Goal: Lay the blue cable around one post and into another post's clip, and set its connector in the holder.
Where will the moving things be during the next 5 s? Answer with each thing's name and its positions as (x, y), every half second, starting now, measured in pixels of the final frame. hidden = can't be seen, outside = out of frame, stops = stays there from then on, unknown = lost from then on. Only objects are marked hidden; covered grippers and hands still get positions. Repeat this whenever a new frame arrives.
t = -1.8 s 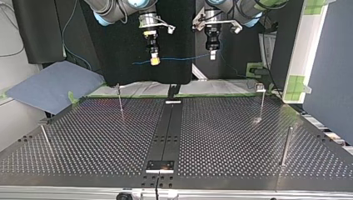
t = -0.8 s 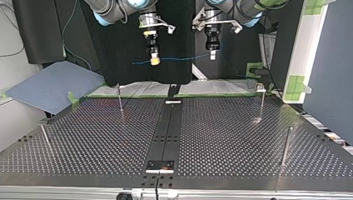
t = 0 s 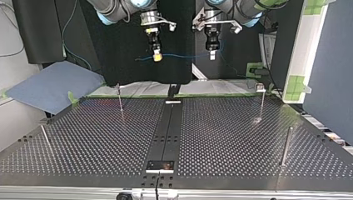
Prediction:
blue cable: (199, 56) (199, 55) (199, 55) (198, 59) (196, 67) (195, 74) (197, 81) (205, 87) (214, 94) (223, 102) (237, 111)
robot's left gripper: (212, 58) (212, 58) (213, 57) (214, 59) (212, 70) (224, 78) (234, 83) (247, 89) (262, 92) (274, 103) (296, 114)
robot's right gripper: (158, 56) (158, 55) (158, 55) (158, 56) (157, 69) (154, 78) (155, 84) (162, 91) (177, 96) (187, 105) (193, 113)

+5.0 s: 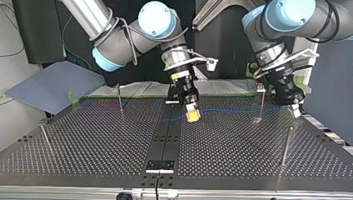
blue cable: (238, 112) (250, 121) (260, 131) (263, 137) (259, 140) (254, 140) (247, 137) (245, 135) (242, 134) (238, 133) (233, 131)
robot's left gripper: (298, 115) (317, 134) (345, 148) (344, 154) (332, 154) (320, 150) (305, 145) (300, 144) (293, 140) (292, 137) (291, 136)
robot's right gripper: (193, 114) (198, 120) (199, 126) (199, 130) (199, 133) (192, 135) (187, 127) (186, 119) (179, 113) (168, 108) (156, 103)

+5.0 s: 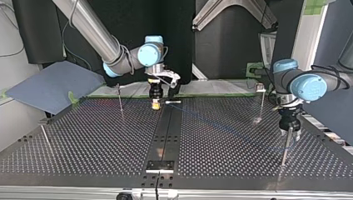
blue cable: (234, 131) (228, 125) (222, 119) (216, 113) (208, 107) (207, 105) (206, 103) (202, 103) (200, 104) (202, 102) (205, 101)
robot's right gripper: (156, 103) (143, 98) (128, 90) (123, 74) (116, 58) (112, 48) (104, 52) (87, 63) (85, 68) (91, 70) (96, 72)

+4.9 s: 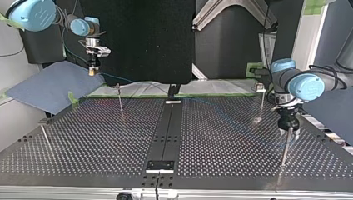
blue cable: (204, 102) (210, 98) (211, 103) (212, 101) stops
robot's left gripper: (290, 136) (294, 132) (286, 123) (282, 116) (278, 107) (275, 100) (292, 115) (321, 127) (340, 141) outside (331, 130)
robot's right gripper: (94, 72) (101, 73) (103, 72) (104, 72) (105, 72) stops

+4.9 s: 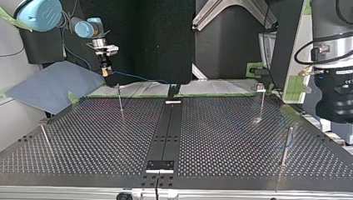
robot's left gripper: (339, 134) (316, 120) (305, 109) (298, 99) (304, 86) (310, 75) (310, 74) (308, 76) (293, 81) (264, 77) (235, 69)

